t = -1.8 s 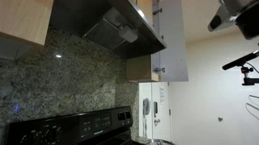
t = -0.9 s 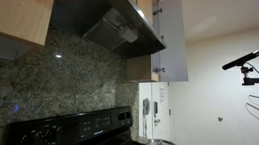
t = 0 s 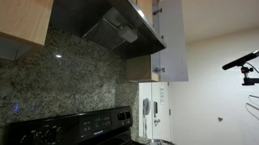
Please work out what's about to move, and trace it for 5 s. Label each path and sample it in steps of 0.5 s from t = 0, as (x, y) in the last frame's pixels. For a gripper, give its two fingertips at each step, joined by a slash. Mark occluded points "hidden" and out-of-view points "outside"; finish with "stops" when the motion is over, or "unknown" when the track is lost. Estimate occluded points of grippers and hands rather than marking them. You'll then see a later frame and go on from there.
gripper: outside outside outside outside outside outside (170, 4)/outside (165, 4)/outside (167, 5)/outside (171, 4)/outside (169, 6)/outside

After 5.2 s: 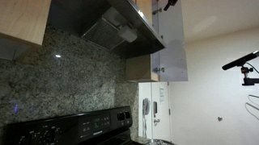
gripper: (165, 10)/(157, 0) (156, 18)/(150, 10) (157, 18)/(155, 15) (157, 17)/(156, 16) (154, 19)/(154, 19) (155, 19)/(155, 19) (155, 18)/(155, 18) (154, 18)/(154, 18) (159, 18)/(159, 18) (159, 18)/(159, 18) (155, 22)/(155, 22)

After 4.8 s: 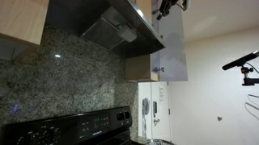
gripper: (158, 19)/(158, 19) (154, 23)/(154, 23) (156, 24)/(156, 24) (158, 23)/(158, 23) (165, 22)/(165, 22) (165, 22)/(165, 22) (165, 22)/(165, 22) (165, 22)/(165, 22) (163, 22)/(163, 22) (152, 20)/(152, 20) (148, 22)/(148, 21)

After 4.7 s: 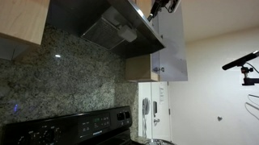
gripper: (148, 21)/(148, 21) (148, 22)/(148, 21) (144, 22)/(144, 22) (143, 25)/(143, 25) (148, 27)/(148, 27) (146, 29)/(146, 29) (144, 28)/(144, 28) stops

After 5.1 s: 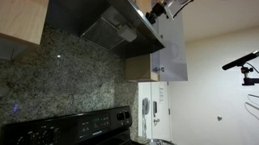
gripper: (143, 28)/(143, 28) (143, 29)/(143, 29) (141, 28)/(141, 28) (142, 28)/(142, 28) (141, 29)/(141, 29) (141, 29)/(141, 29) (140, 28)/(140, 28) (139, 27)/(139, 27) (138, 24)/(138, 24) (135, 18)/(135, 18) (136, 20)/(135, 20)

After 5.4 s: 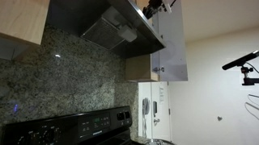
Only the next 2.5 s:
gripper: (141, 24)/(140, 24) (149, 23)/(149, 23) (158, 25)/(158, 25) (163, 31)/(163, 31) (173, 40)/(173, 40) (191, 49)/(191, 49)

